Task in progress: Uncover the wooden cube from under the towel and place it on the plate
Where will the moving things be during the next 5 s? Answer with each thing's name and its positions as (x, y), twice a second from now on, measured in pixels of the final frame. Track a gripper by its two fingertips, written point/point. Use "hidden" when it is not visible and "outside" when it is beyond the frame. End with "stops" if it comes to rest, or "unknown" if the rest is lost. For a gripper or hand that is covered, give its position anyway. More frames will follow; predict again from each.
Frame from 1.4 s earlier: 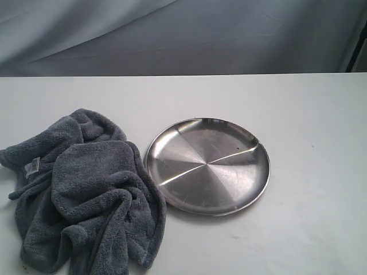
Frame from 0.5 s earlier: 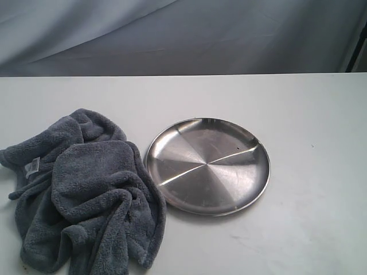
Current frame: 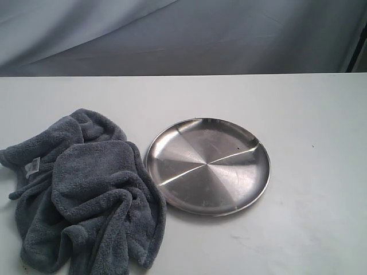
robot's right gripper: outside outside outside (298, 101)/(298, 101) (235, 158)/(235, 158) (221, 202)/(221, 202) (160, 217)/(160, 217) (76, 183)/(76, 183) (76, 144)/(76, 144) (135, 105)/(135, 105) (171, 136)/(171, 136)

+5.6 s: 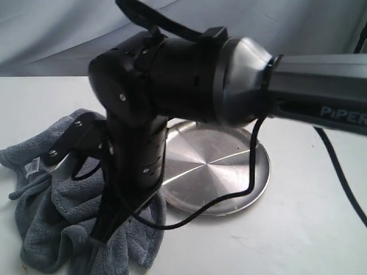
grey towel: (86, 192) (86, 192) (86, 192) (86, 192) (86, 192) (84, 192) (79, 191) (80, 193) (75, 193) (70, 191) (64, 189)
robot's right gripper: (137, 208)/(137, 208) (48, 182)/(48, 182) (151, 183)/(151, 183) (149, 224)/(172, 210) (148, 233)/(174, 220) (154, 228)/(157, 227) (136, 200)/(138, 199) (126, 176)/(127, 176) (83, 133)/(85, 132) (41, 112)/(43, 111) (31, 124)/(33, 123)

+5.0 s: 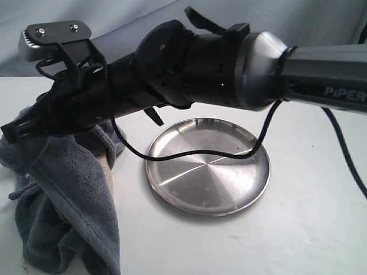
grey towel: (64, 189) (45, 188) (44, 194) (44, 193) (45, 192) (49, 189) (49, 188) (49, 188) (49, 188) (47, 188) (43, 185)
robot's right gripper: (31, 124)/(33, 123) outside outside outside outside (78, 134)/(98, 127) (112, 130)/(138, 137) (99, 135)/(126, 148) (95, 142)/(117, 157) (100, 142)/(102, 143) (93, 118)/(95, 119)

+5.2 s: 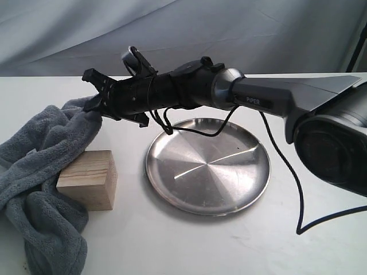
grey towel: (42, 184) (39, 194) stops
robot's right gripper: (86, 108)/(88, 109) (29, 118)/(31, 118) outside outside outside/(7, 204) outside/(8, 195) outside/(3, 175) outside/(6, 138) (10, 201)/(47, 144) (61, 183)/(83, 128) (76, 183)/(98, 134)

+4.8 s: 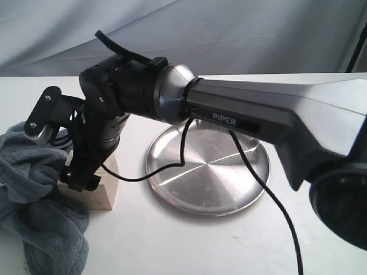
wooden cube: (89, 180) (89, 180) (89, 180) (89, 180) (89, 172) (95, 159) (113, 139) (151, 125) (222, 131) (226, 136) (231, 141)
robot's right gripper: (78, 184)/(99, 133) (71, 194)/(93, 146) (78, 206)/(99, 159) (80, 203)/(98, 163) (83, 200)/(99, 160) (79, 185)/(95, 146) (102, 148)/(127, 118) (133, 129)/(160, 104) (211, 141)/(243, 121) (213, 143)/(246, 125) (213, 145)/(244, 128)

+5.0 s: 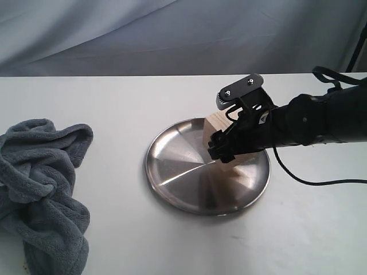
wooden cube: (231, 141) (219, 146) (218, 151) stops
robot's right gripper: (213, 145)/(244, 128) (200, 155)/(230, 136) (200, 161)/(230, 143) (200, 161)/(230, 142) (196, 147)/(231, 126) (199, 109)/(231, 94) (207, 77)/(210, 76) (316, 110)/(316, 110) outside outside outside

